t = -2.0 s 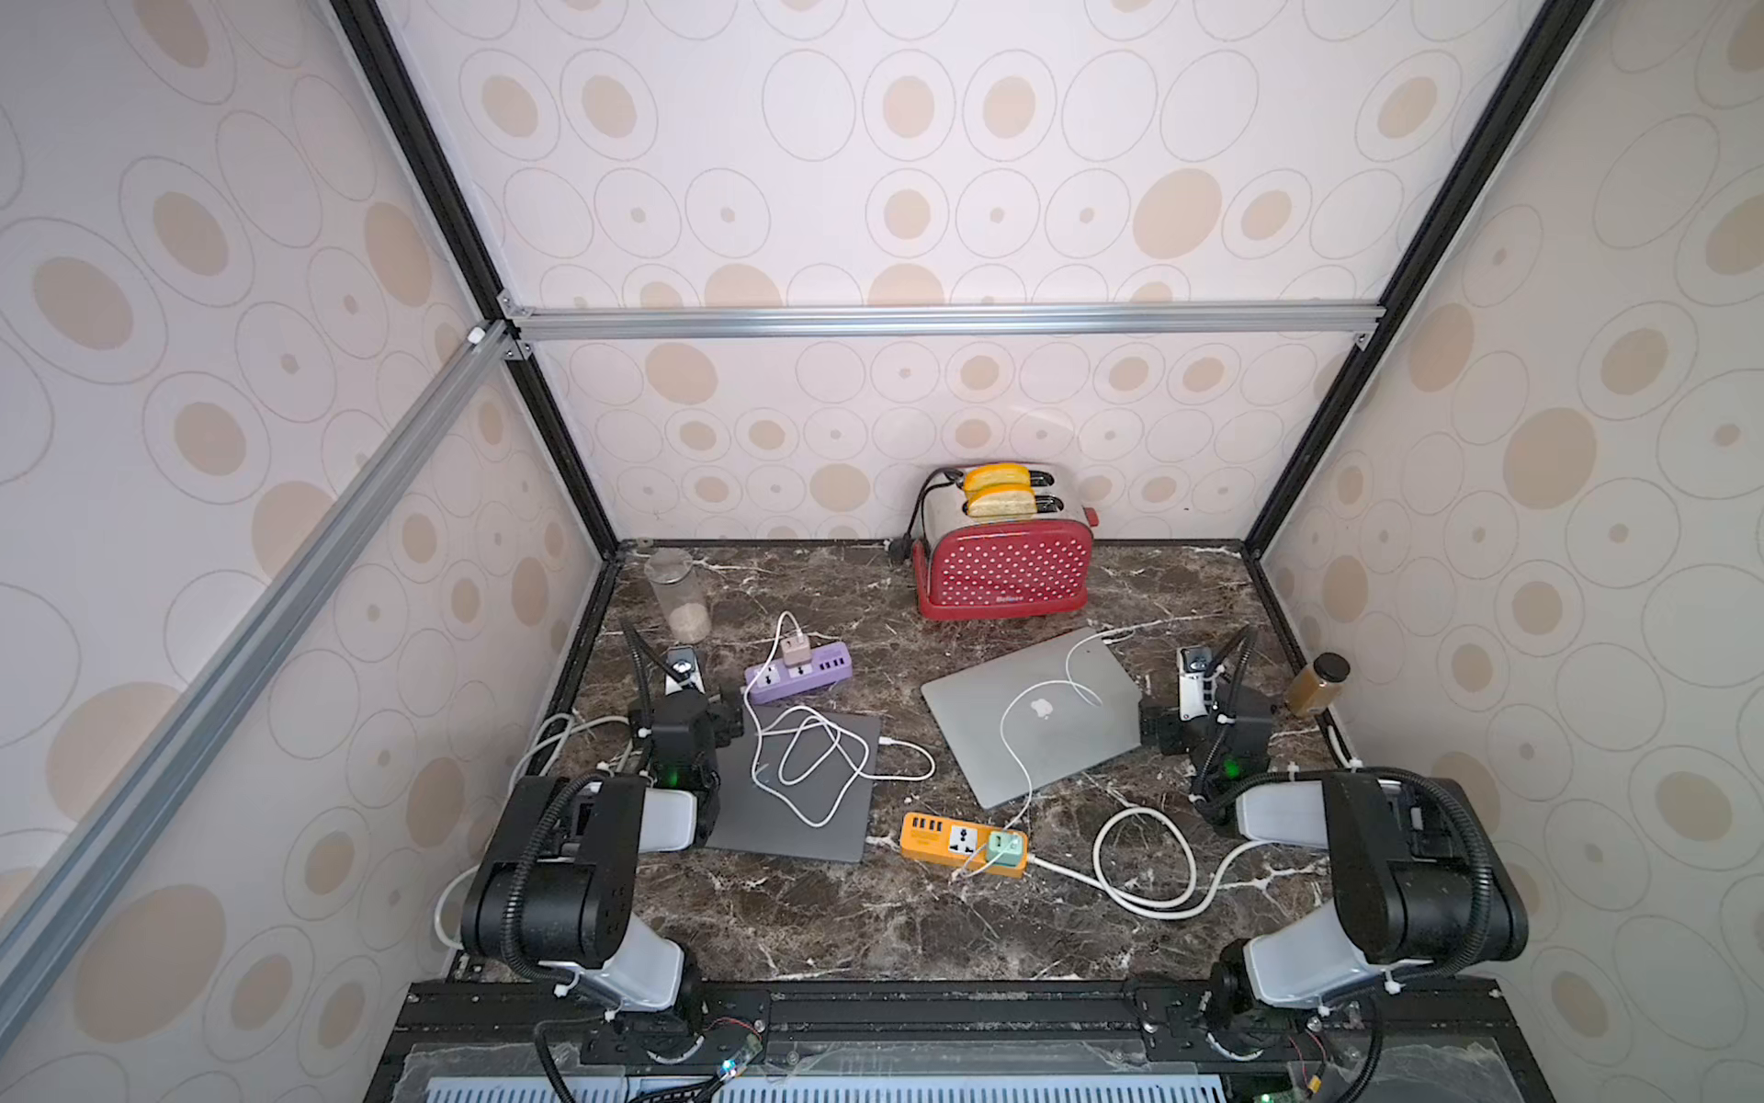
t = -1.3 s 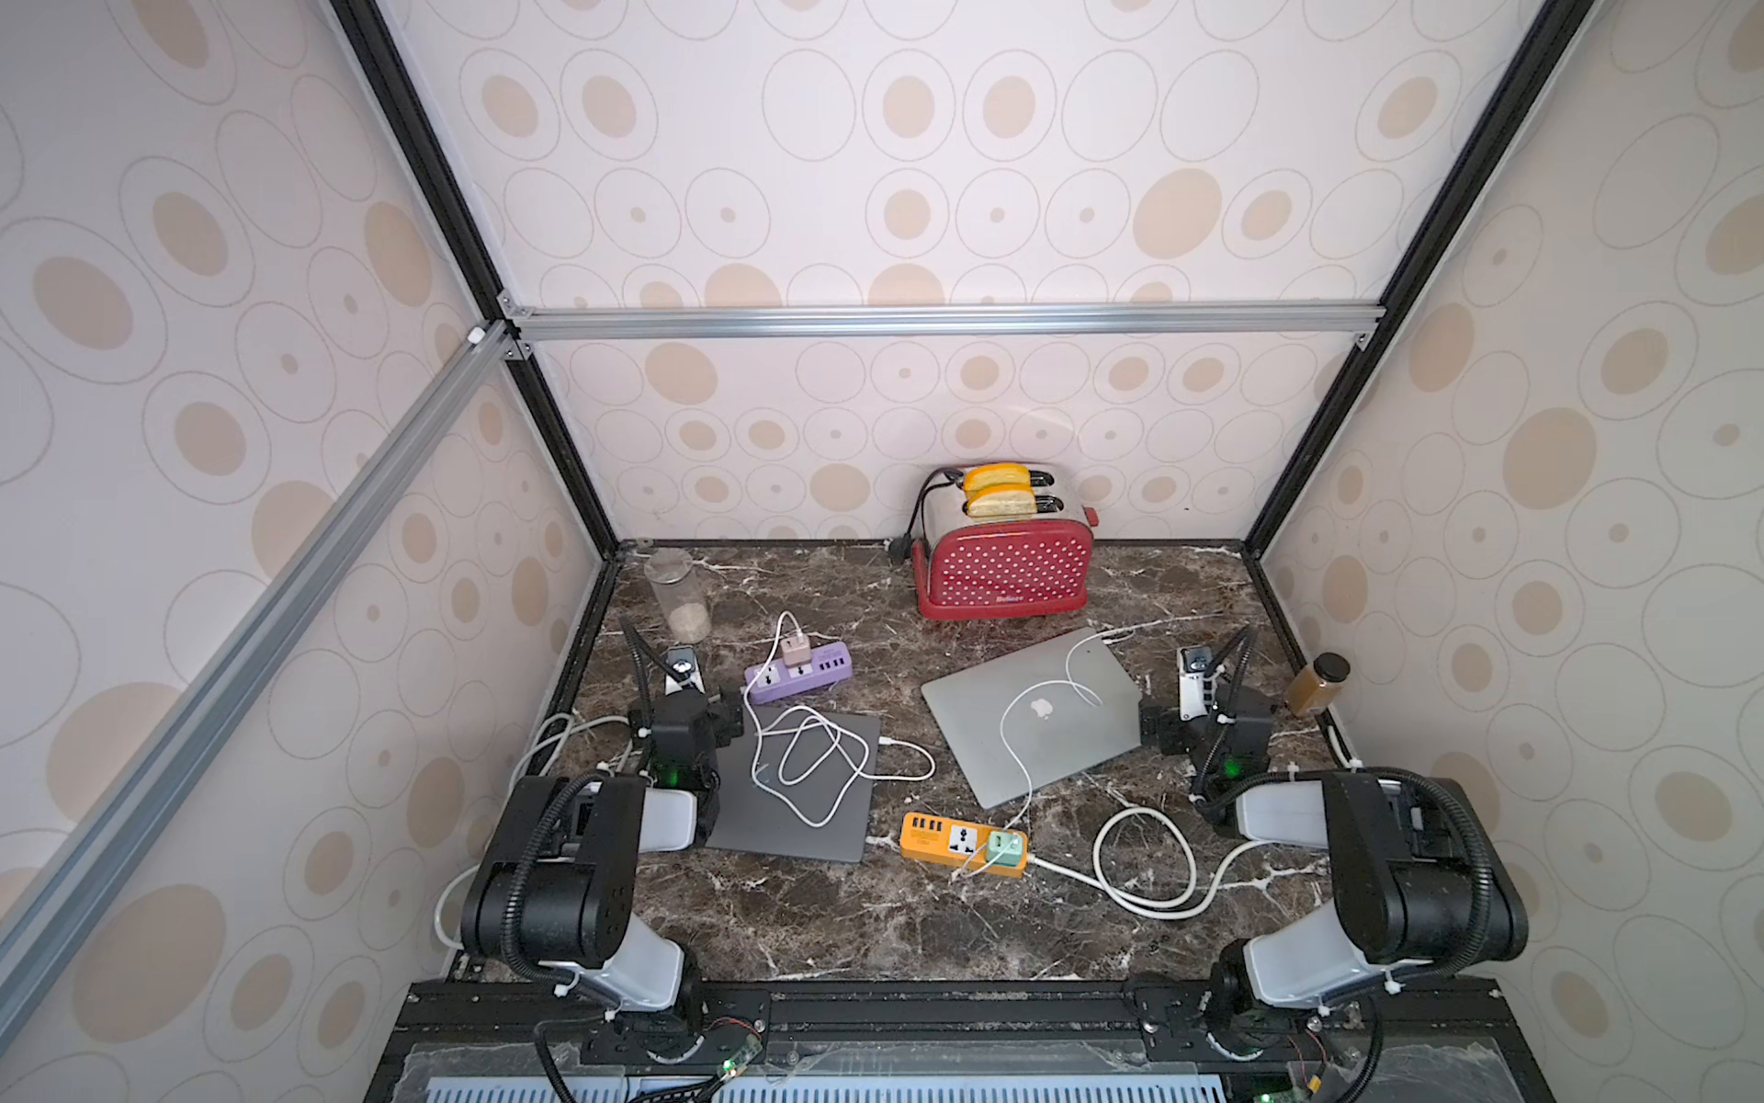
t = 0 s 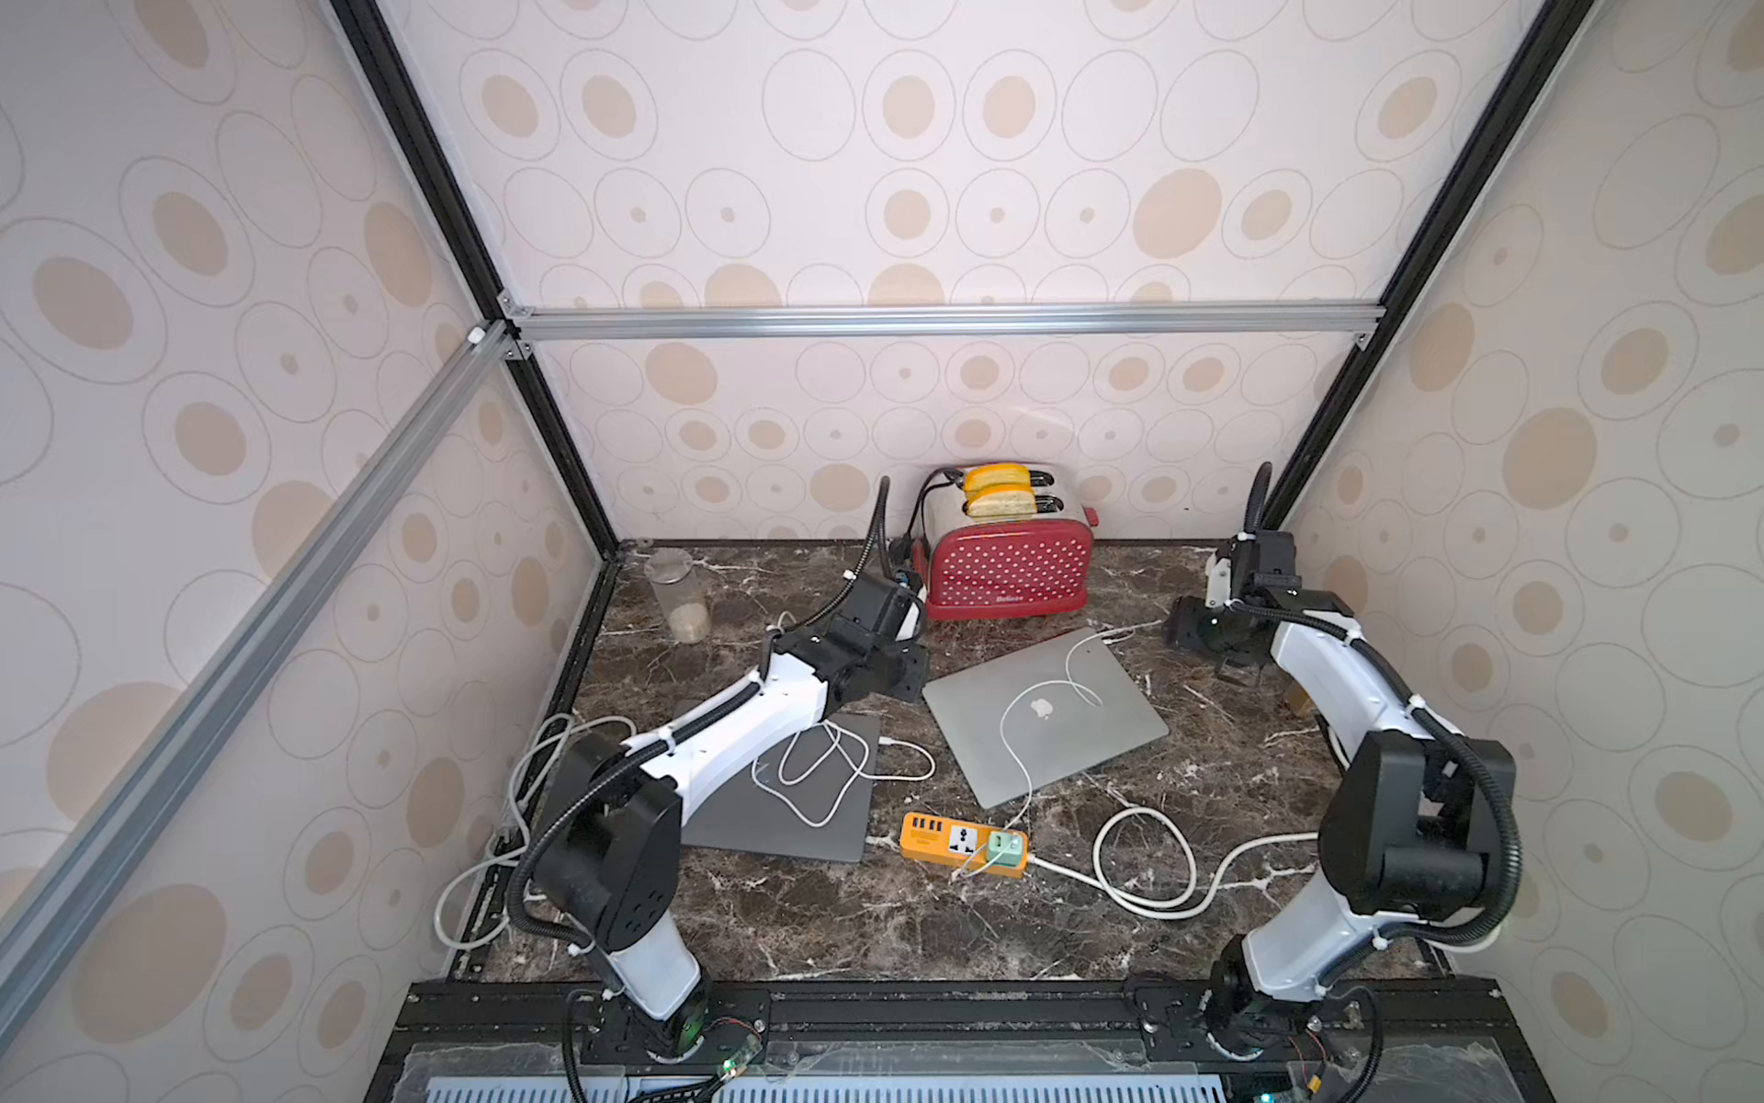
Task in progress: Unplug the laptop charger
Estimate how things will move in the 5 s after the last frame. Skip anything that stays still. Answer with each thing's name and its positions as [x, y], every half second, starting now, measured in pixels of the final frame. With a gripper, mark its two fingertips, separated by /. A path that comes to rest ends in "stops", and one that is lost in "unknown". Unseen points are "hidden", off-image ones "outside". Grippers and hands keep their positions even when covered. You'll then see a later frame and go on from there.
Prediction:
robot's left gripper: [901, 661]/[922, 668] [940, 685]/[959, 689] [957, 698]/[972, 700] [958, 705]/[972, 706] [958, 710]/[972, 712] [959, 714]/[972, 715] stops
robot's right gripper: [1165, 632]/[1206, 644] [1129, 644]/[1151, 661] [1116, 643]/[1131, 658] [1112, 636]/[1125, 651] [1105, 629]/[1113, 640] [1099, 631]/[1102, 635] [1100, 632]/[1102, 635] [1105, 634]/[1108, 636] [1112, 635]/[1114, 638] [1125, 641]/[1127, 643] [1145, 646]/[1149, 649]

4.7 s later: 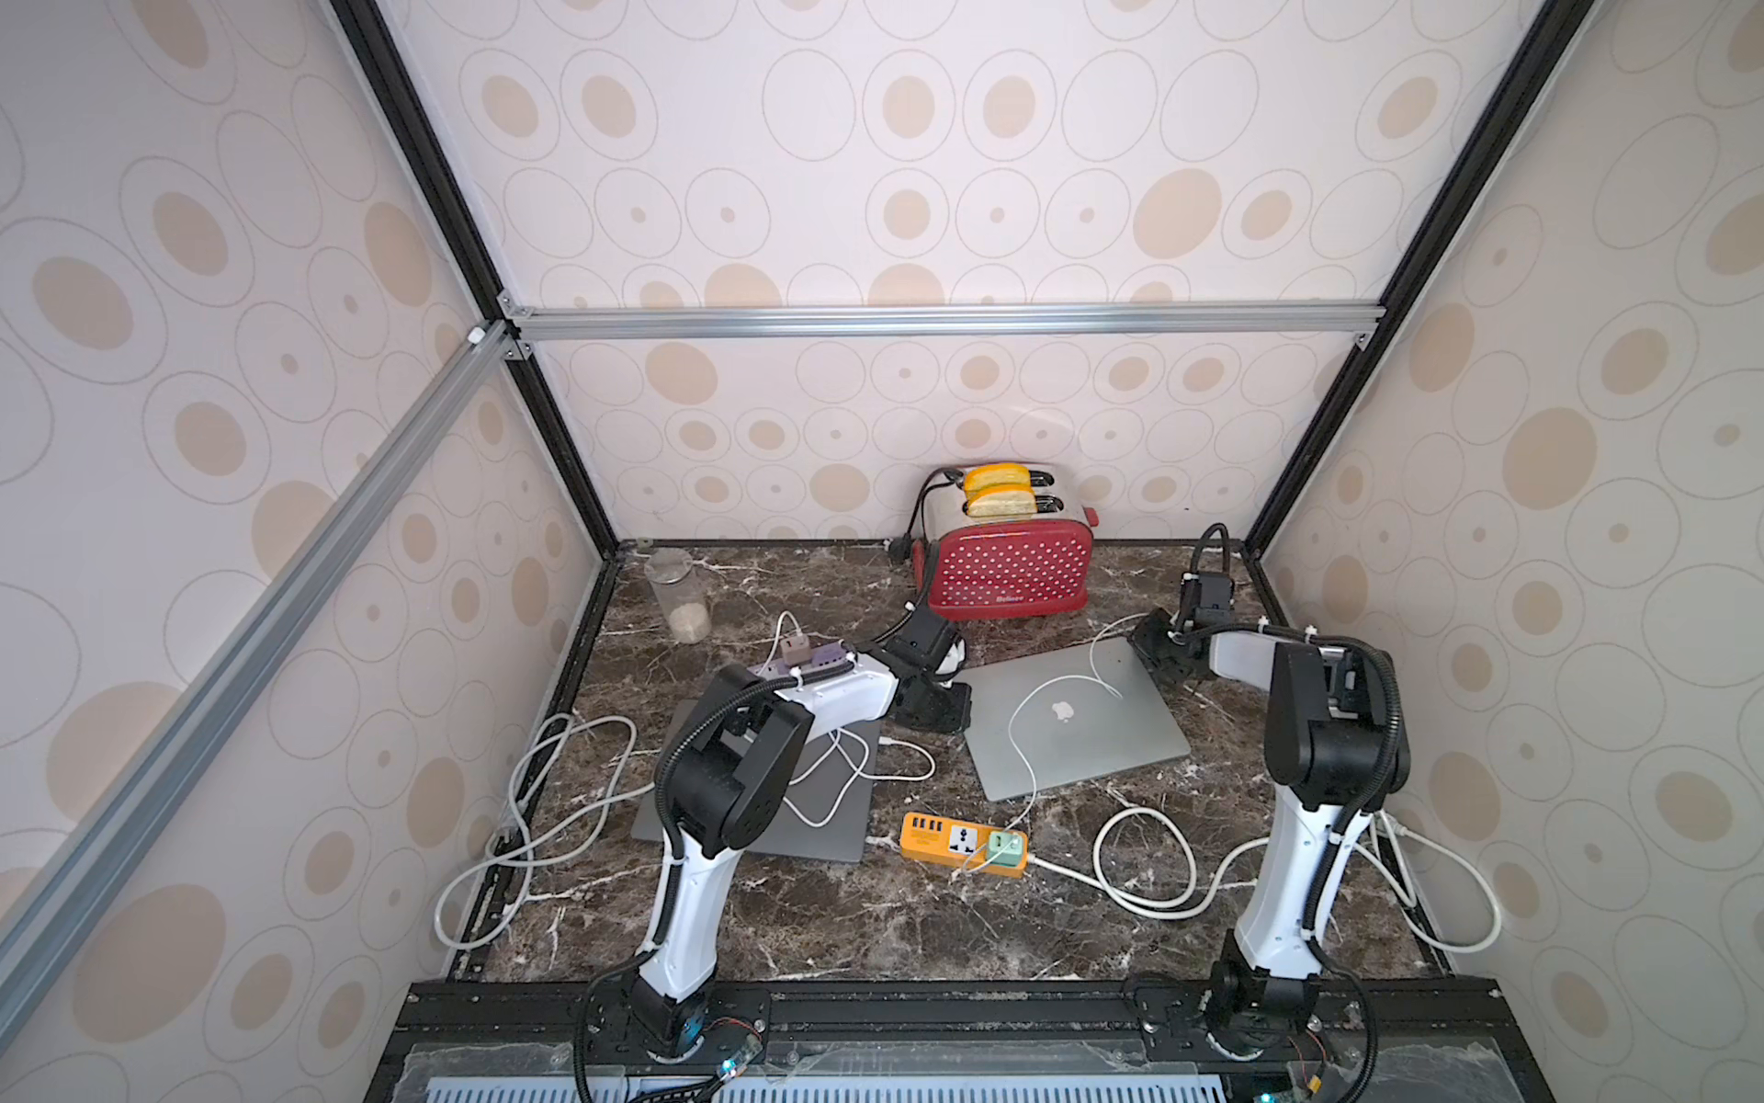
thin white charging cable: [1039, 733] [1041, 733] [1047, 733] [1055, 734] [1060, 738] [1061, 741] [1031, 765] [981, 802] stops
robot's left gripper: [958, 723]/[970, 724] [957, 727]/[969, 728] [957, 727]/[969, 728] [950, 730]/[965, 732] [934, 684]/[957, 689] [907, 751]/[930, 755] [921, 784]/[951, 791] [929, 798]/[957, 804] [953, 828]/[979, 834] [967, 842]/[989, 847] [980, 837]/[1002, 843]
robot's right gripper: [1140, 645]/[1143, 649] [1145, 646]/[1150, 650] [1159, 648]/[1163, 652] [1201, 655]/[1208, 660] [1208, 680]/[1239, 695] [1225, 673]/[1262, 688] [1196, 694]/[1246, 711] [1095, 676]/[1134, 680] [1050, 771]/[1080, 762] [1047, 827]/[1073, 809] [1041, 859]/[1062, 836]

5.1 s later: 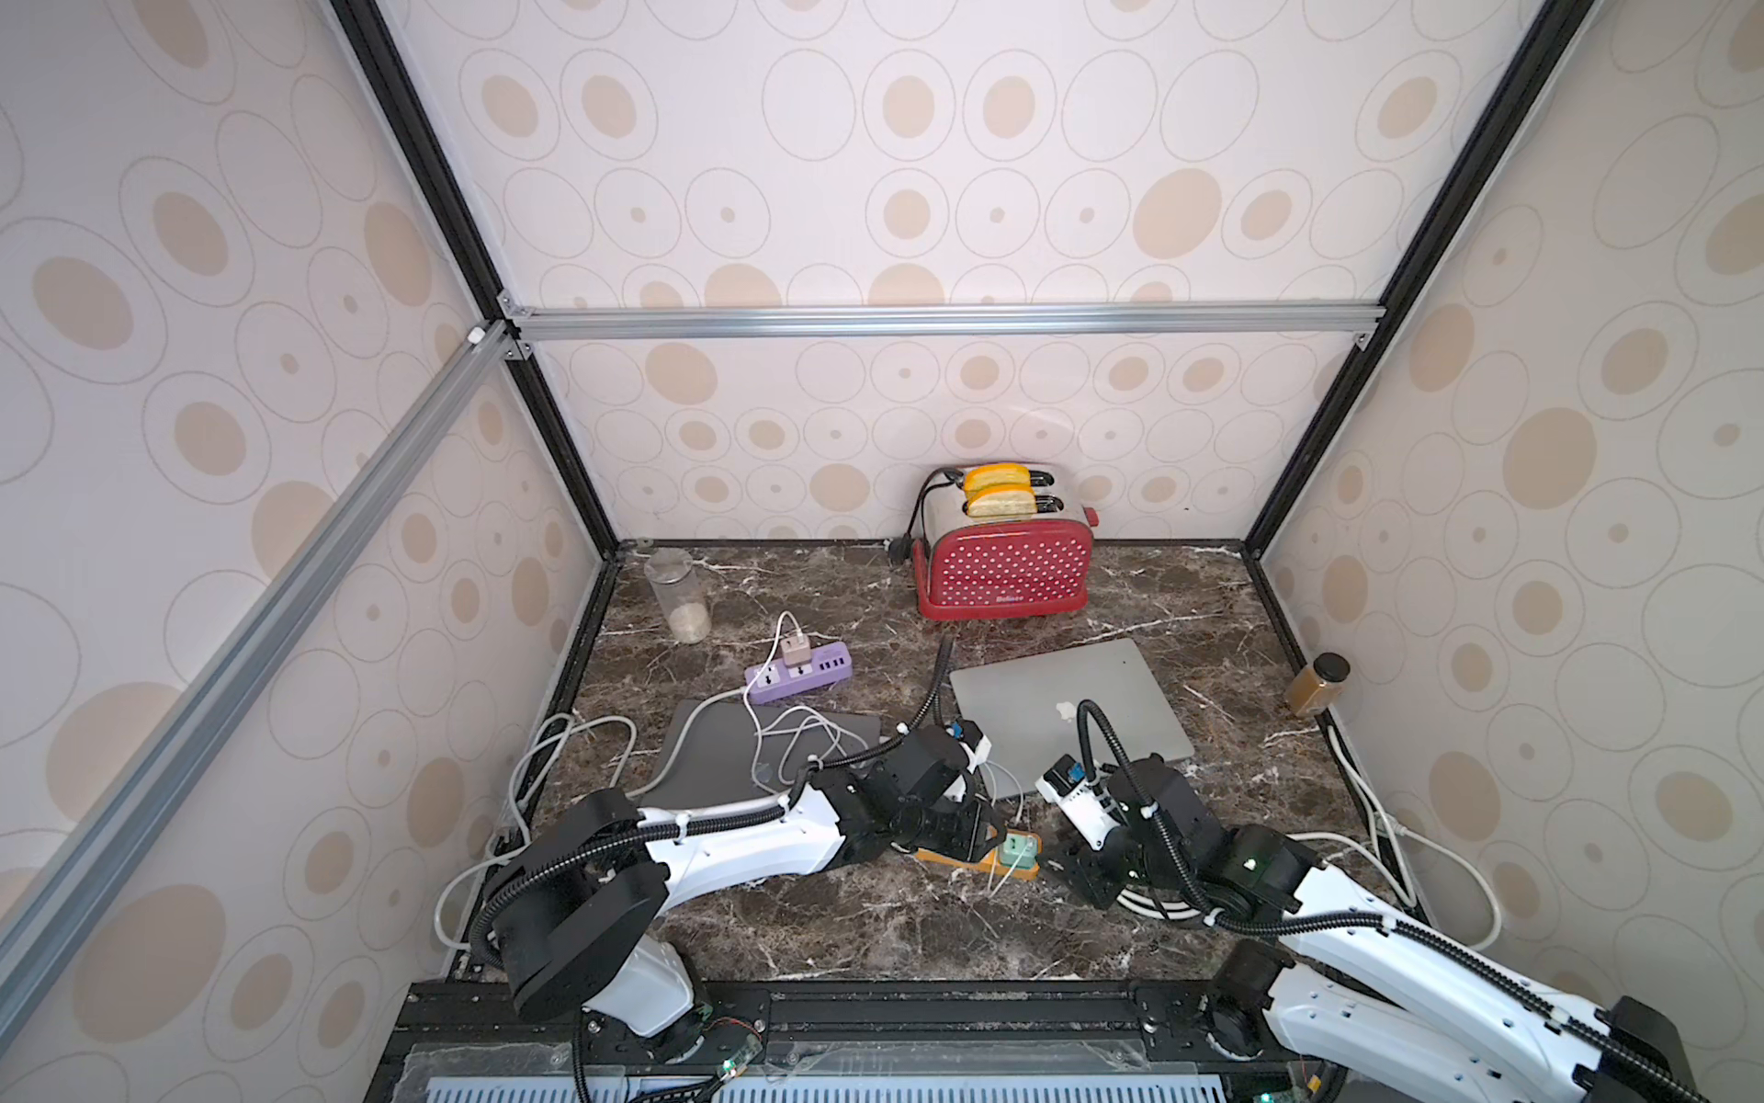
thin white charging cable: [976, 813] [978, 816] [984, 819] [986, 819] [989, 820] [997, 825] [1002, 827] stops
orange power strip: [976, 847] [978, 849] [984, 852] [987, 855] [990, 862] [994, 882] stops
robot's left gripper: [983, 832]/[1005, 837] [991, 835]/[1014, 841] [1000, 837]/[1022, 842] [1002, 838]/[1024, 844] [1005, 842]/[1028, 848] [1007, 845]/[1030, 852] [1009, 847]/[1033, 854] stops
robot's right gripper: [1040, 859]/[1061, 836] [1036, 857]/[1056, 832] [1032, 859]/[1051, 835] [1031, 851]/[1042, 836] [1040, 848]/[1046, 840] [1041, 844]/[1046, 839] [1040, 844]/[1049, 834] [1043, 840]/[1047, 836] [1046, 839]/[1049, 836] [1048, 836]/[1052, 833] [1061, 827]/[1065, 824]

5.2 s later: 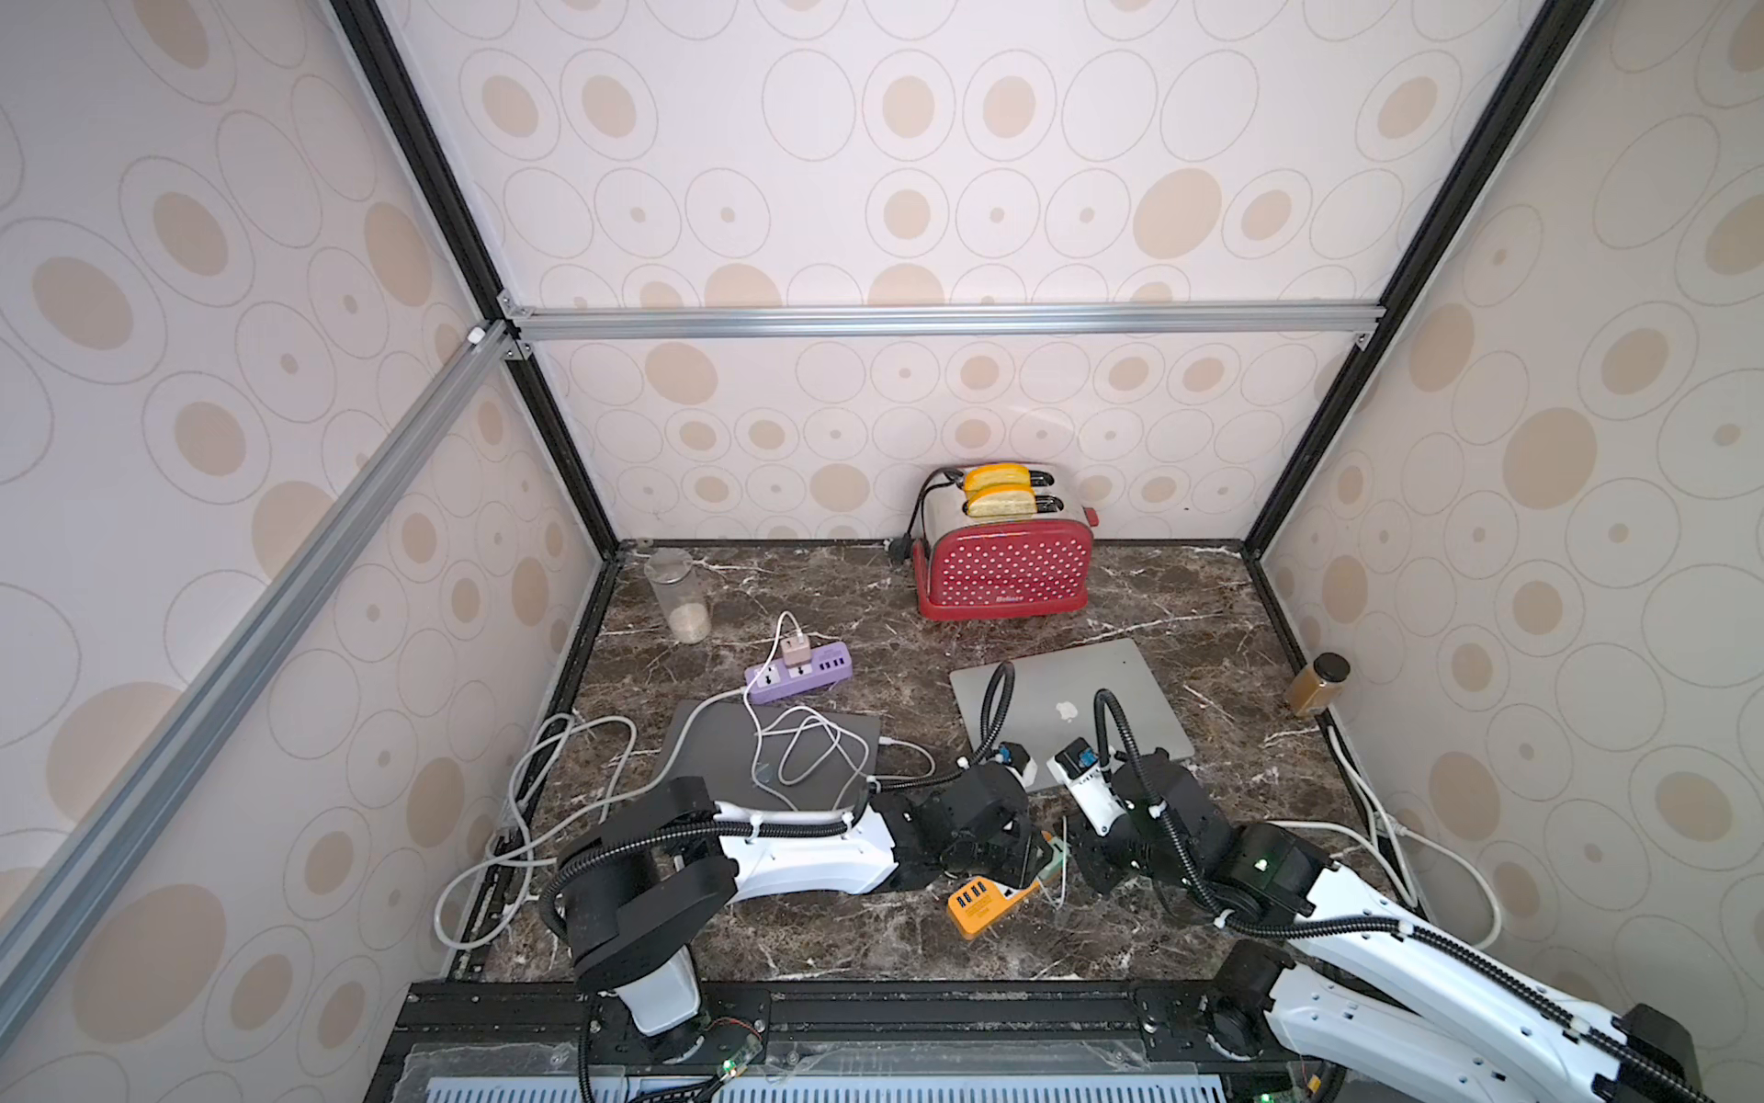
thin white charging cable: [1011, 830] [989, 826] [967, 822] [947, 819] [935, 822] [932, 822] [998, 686] [1120, 666] [1220, 679] [1215, 658] [1215, 682]
robot's left gripper: [1021, 853]/[1045, 860] [983, 818]/[1023, 836] [911, 785]/[955, 802] [868, 806]/[912, 819] [860, 815]/[903, 828] [857, 815]/[900, 827] [860, 816]/[903, 828] [864, 815]/[907, 827] [864, 807]/[908, 819] [882, 804]/[925, 816] [894, 808]/[936, 822]
robot's right gripper: [1060, 825]/[1063, 822] [1063, 802]/[1067, 799] [1011, 797]/[1014, 794] [955, 814]/[971, 796] [922, 813]/[940, 791] [931, 805]/[933, 802] [1026, 659]/[1030, 656] [1226, 627]/[1231, 626] [1300, 629]/[1306, 629] [1253, 645]/[1258, 645] [1212, 668]/[1249, 668]

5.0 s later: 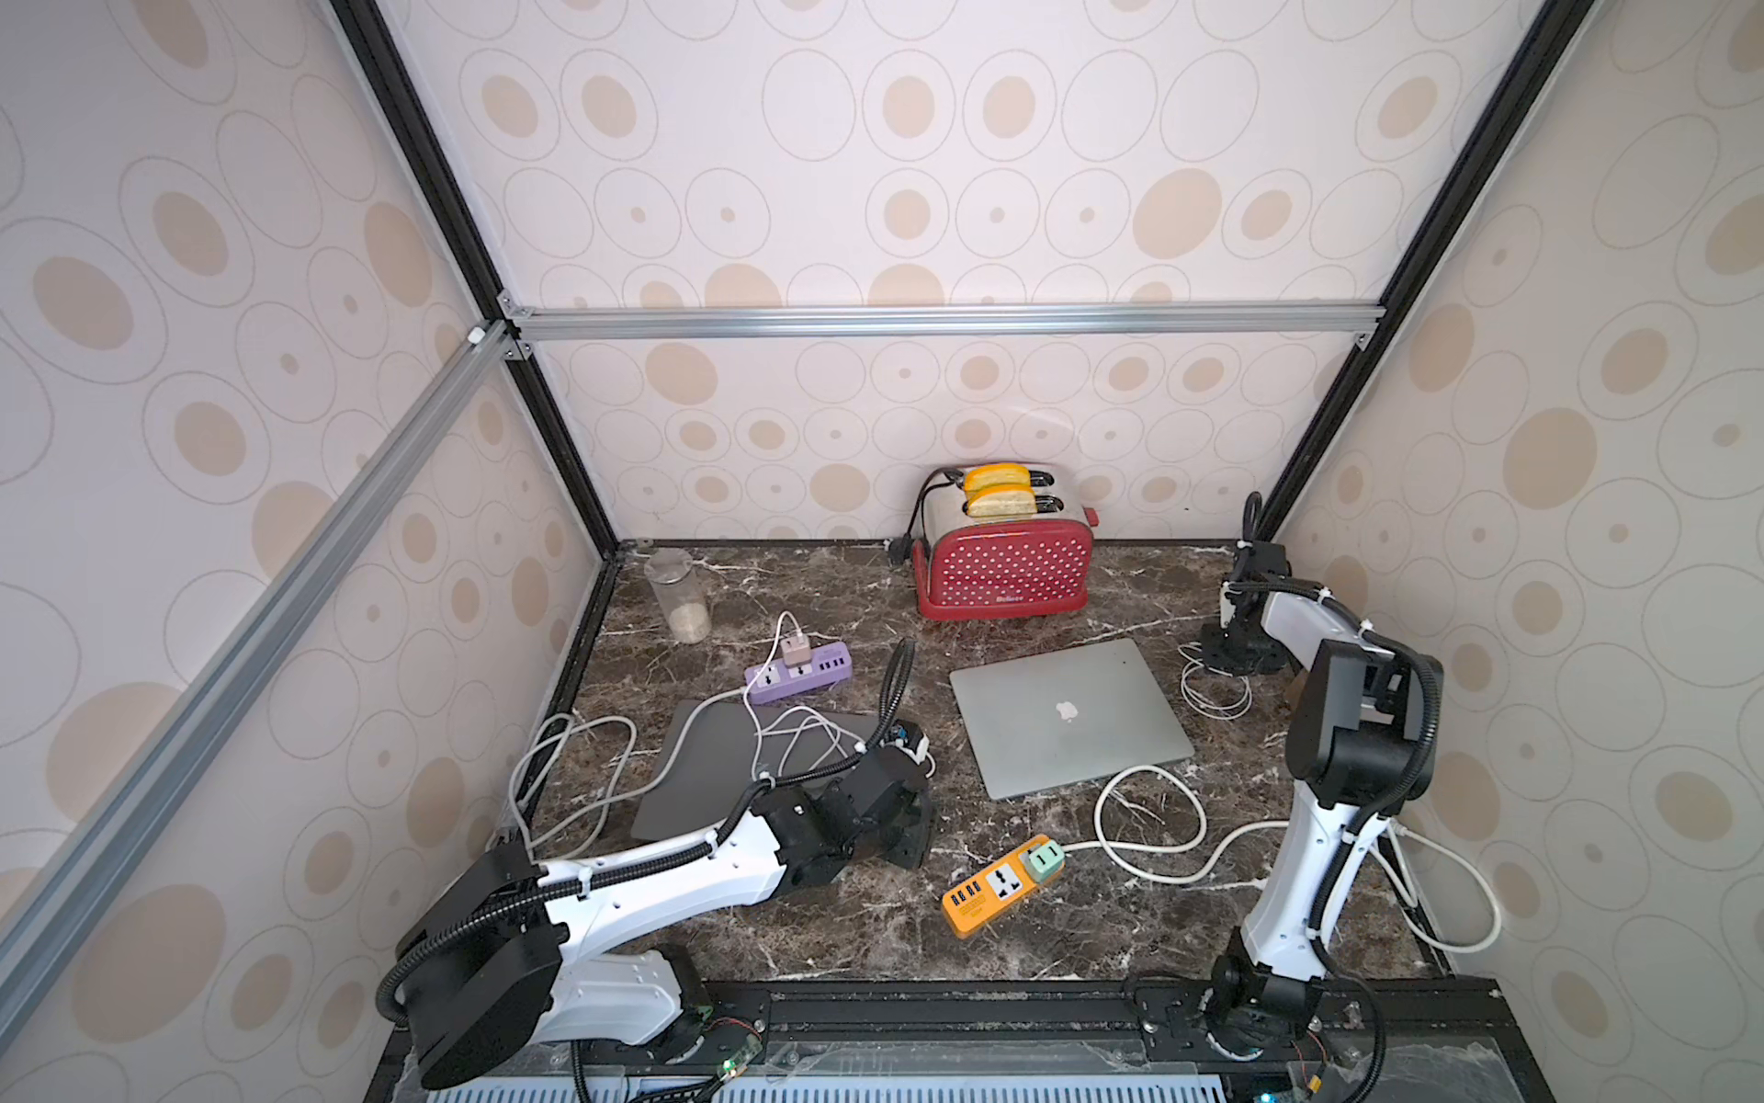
thin white charging cable: [1216, 684] [1238, 703] [1233, 731] stops
orange power strip: [1003, 885] [1003, 885] [1003, 885] [1003, 881] [995, 860] [987, 844] stops
robot's left gripper: [895, 808]/[938, 822] [925, 846]/[970, 885] [933, 870]/[966, 924] [950, 872]/[978, 923] [928, 834]/[958, 876] [924, 820]/[962, 864] [932, 825]/[959, 844] [945, 834]/[973, 848] stops
robot's right gripper: [1213, 668]/[1251, 668] [1251, 642]/[1311, 646] [1181, 669]/[1246, 672] [1120, 748]/[1178, 746] [1081, 789]/[1132, 779] [1034, 814]/[1085, 796] [1013, 817]/[1065, 797] [1013, 826]/[1061, 809] stops

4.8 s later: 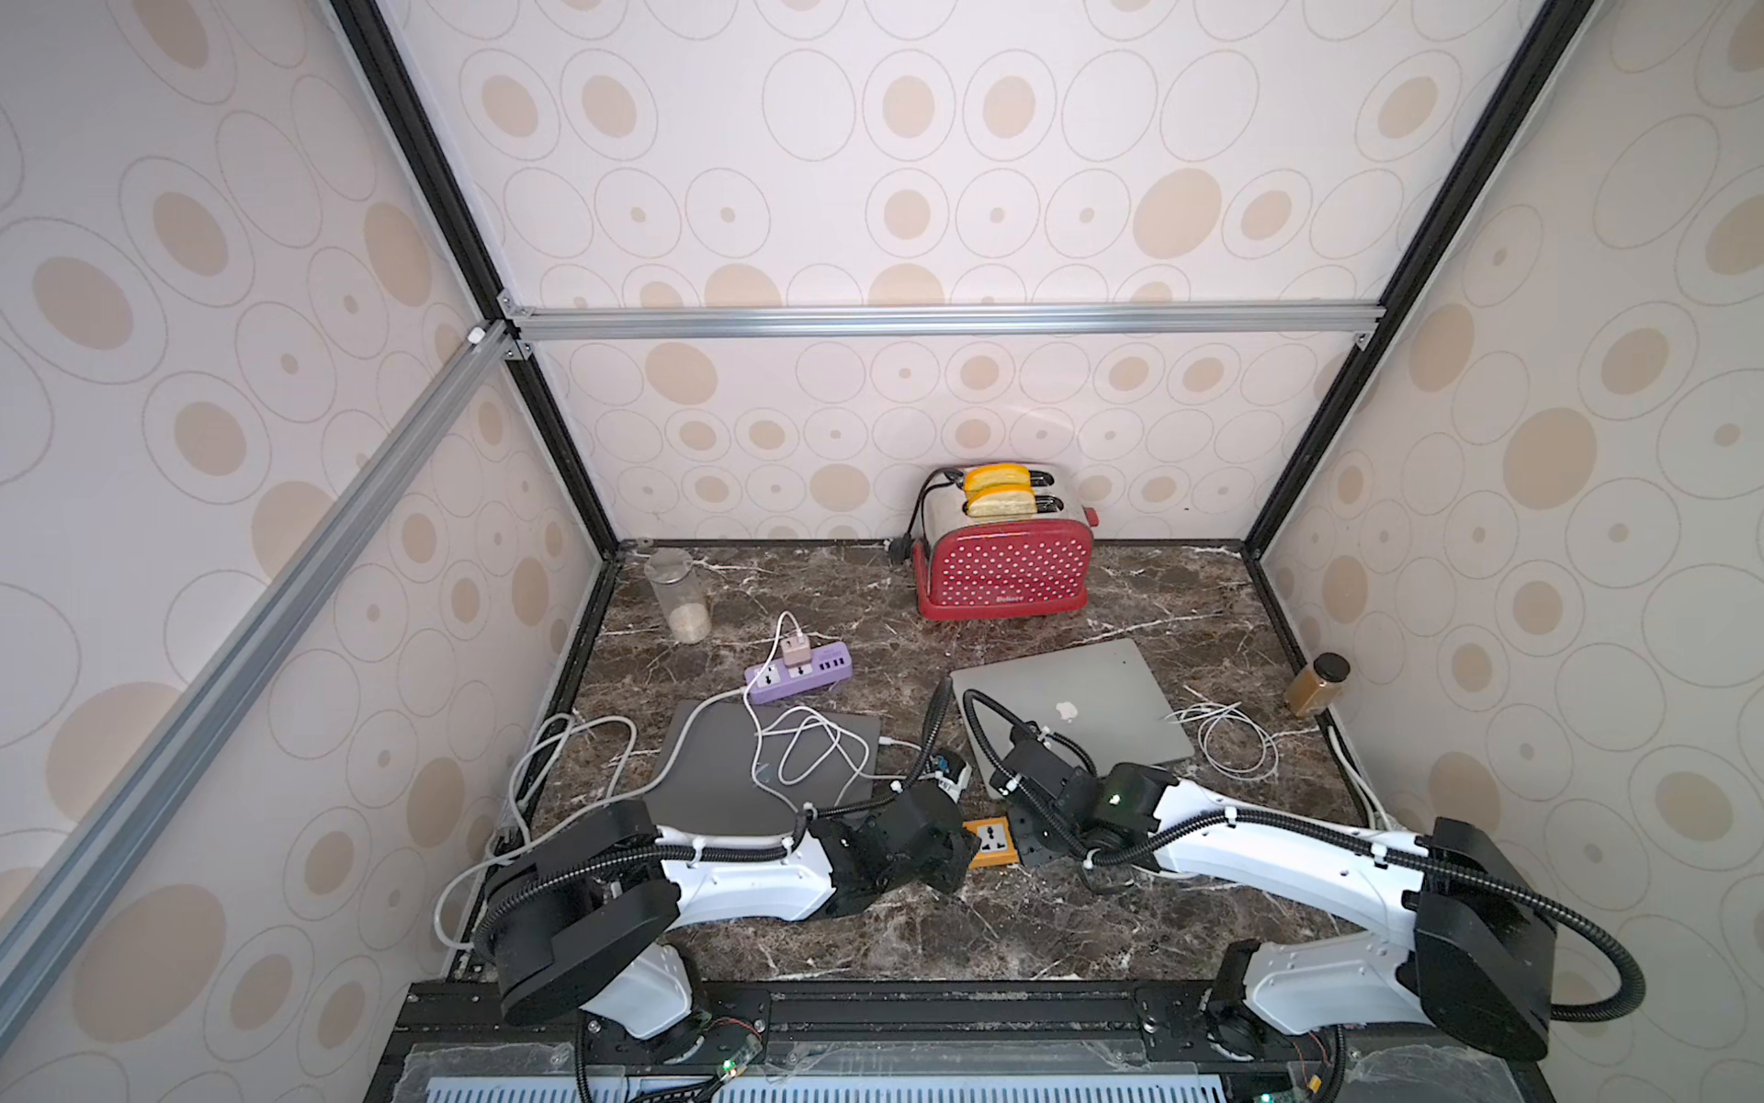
robot's left gripper: [942, 828]/[975, 843] [942, 827]/[976, 842] [943, 824]/[977, 839] [942, 823]/[977, 838] [945, 823]/[979, 837] [948, 821]/[981, 834] [951, 819]/[985, 832] [952, 818]/[986, 831] [936, 823]/[976, 839] [906, 785]/[948, 802] [885, 793]/[926, 805]
robot's right gripper: [1020, 825]/[1050, 816] [1019, 824]/[1050, 814] [1021, 818]/[1053, 809] [1019, 816]/[1051, 806] [1027, 820]/[1058, 814] [1023, 814]/[1054, 804] [1031, 816]/[1062, 808] [1036, 813]/[1068, 805] [1083, 760]/[1117, 756] [1170, 657]/[1202, 661] [1178, 631]/[1206, 637]

